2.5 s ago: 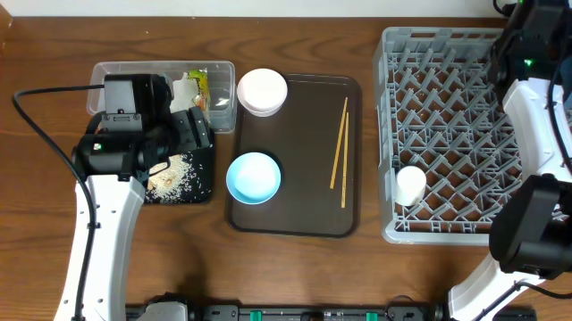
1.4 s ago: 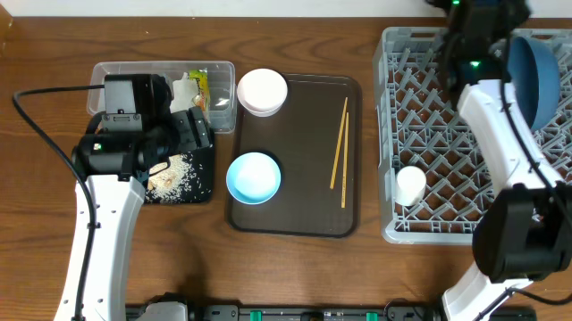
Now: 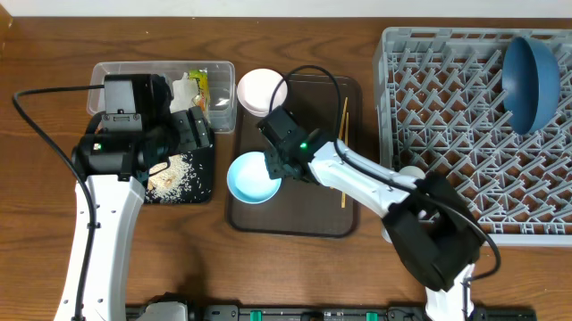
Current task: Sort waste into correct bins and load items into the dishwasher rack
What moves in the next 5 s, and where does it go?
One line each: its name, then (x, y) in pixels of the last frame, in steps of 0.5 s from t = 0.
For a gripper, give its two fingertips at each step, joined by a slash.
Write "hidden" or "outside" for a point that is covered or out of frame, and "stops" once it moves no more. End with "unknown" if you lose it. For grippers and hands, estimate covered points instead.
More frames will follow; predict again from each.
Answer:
light blue bowl: (254, 177) (277, 149) (358, 80) (446, 27) (439, 42) (420, 62) (412, 77) (408, 90) stops
robot's right gripper: (273, 163)/(290, 160) (291, 160)/(291, 160) (421, 50)/(421, 50) (487, 15)/(487, 15) (454, 30)/(454, 30) (423, 45)/(432, 36) (396, 44)/(421, 22) (380, 48)/(409, 24) (289, 86)/(329, 78) (264, 93)/(291, 95) (280, 93)/(293, 94)

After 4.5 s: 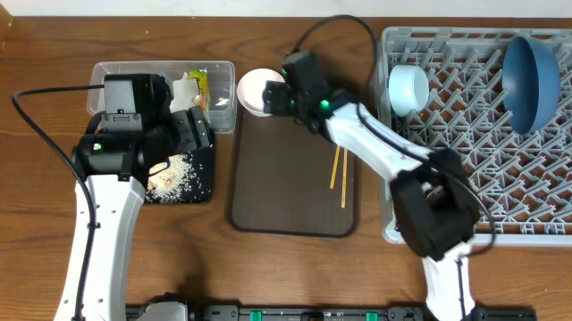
pink bowl: (262, 92) (263, 92) (269, 95) (305, 96) (443, 70) (462, 82) (480, 95) (495, 104) (497, 100) (498, 101) (511, 103)
robot's right gripper: (264, 93)/(291, 95) (280, 93)/(293, 94) (290, 99)/(293, 100) (319, 89)/(319, 89) (497, 66)/(497, 66) (521, 90)/(521, 90) (505, 104)/(505, 104) (502, 99)/(502, 99) (500, 74)/(500, 74) (499, 78)/(499, 78) (514, 81)/(514, 81)

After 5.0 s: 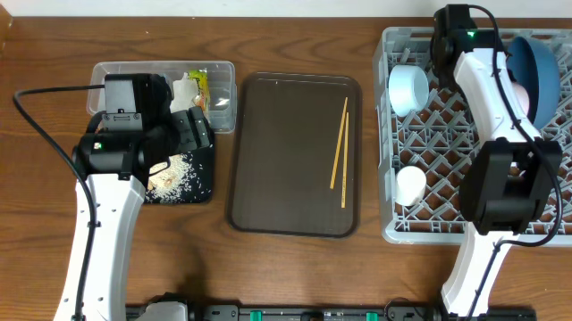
pink bowl: (511, 103) (489, 102) (482, 102) (476, 103) stops
wooden chopstick: (339, 143) (339, 143) (339, 143) (339, 143) (339, 143) (339, 143) (339, 143) (339, 143) (338, 143) (333, 141) (328, 138)
robot's right gripper: (514, 81)/(514, 81) (485, 83)/(487, 80) (456, 93)/(479, 51) (418, 85)/(444, 47) (382, 76)/(423, 48) (290, 133)/(328, 122) (293, 138)/(325, 135) (322, 154)/(335, 155) (329, 162)/(336, 163) (333, 169)/(333, 169) (328, 158)/(328, 158)

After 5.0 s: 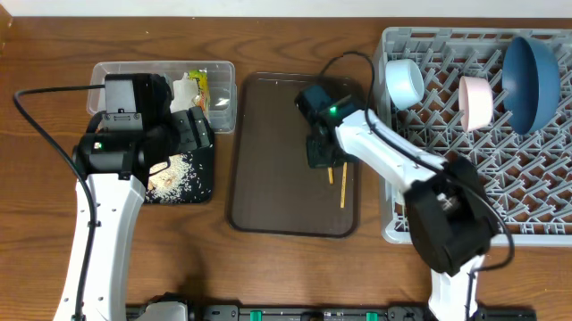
wooden chopstick: (328, 138) (370, 95) (438, 112) (425, 142) stops
wooden chopstick: (345, 160) (345, 160) (345, 160) (345, 160) (345, 160) (345, 160) (346, 160) (347, 162) (359, 148) (413, 98) (434, 138)
robot's right gripper: (328, 158)/(328, 158) (390, 118)/(390, 118) (441, 134)/(445, 134) (423, 132)/(445, 129) (333, 124)/(345, 121) (338, 157)/(348, 156) (344, 168)/(349, 168) (346, 170)/(346, 170) (349, 160)/(349, 160) (430, 107)/(430, 107) (433, 127)/(455, 125)

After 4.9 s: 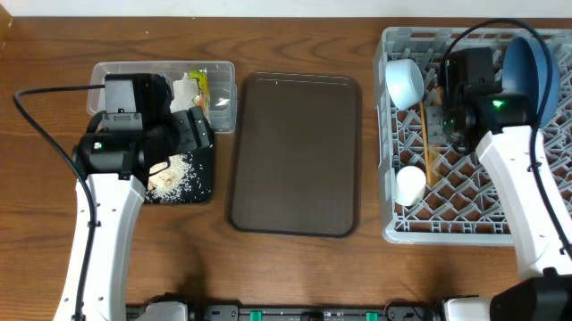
wooden chopstick: (435, 136) (428, 148) (425, 153) stops
robot's left gripper: (166, 134)/(206, 124) (166, 134)/(206, 124) (166, 134)/(206, 124) (166, 134)/(206, 124) (166, 134)/(206, 124) (166, 134)/(206, 124) (166, 134)/(206, 124) (166, 134)/(206, 124) (166, 134)/(206, 124) (141, 113)/(186, 105) (138, 162)/(181, 155)
robot's right gripper: (440, 125)/(454, 124) (427, 128)/(457, 124) (435, 114)/(497, 111) (461, 129)/(532, 127) (469, 150)/(536, 151) (433, 168)/(489, 161) (421, 183)/(472, 179) stops

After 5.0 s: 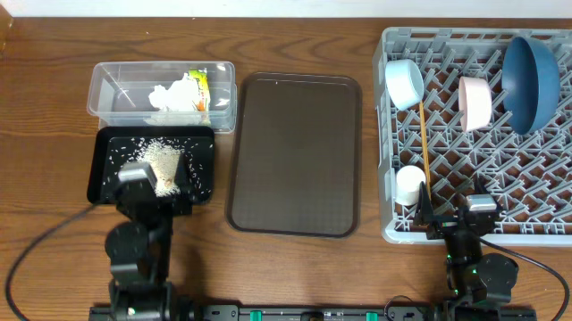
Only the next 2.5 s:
robot's left gripper: (138, 162)/(181, 155) (147, 182)/(188, 176) stops

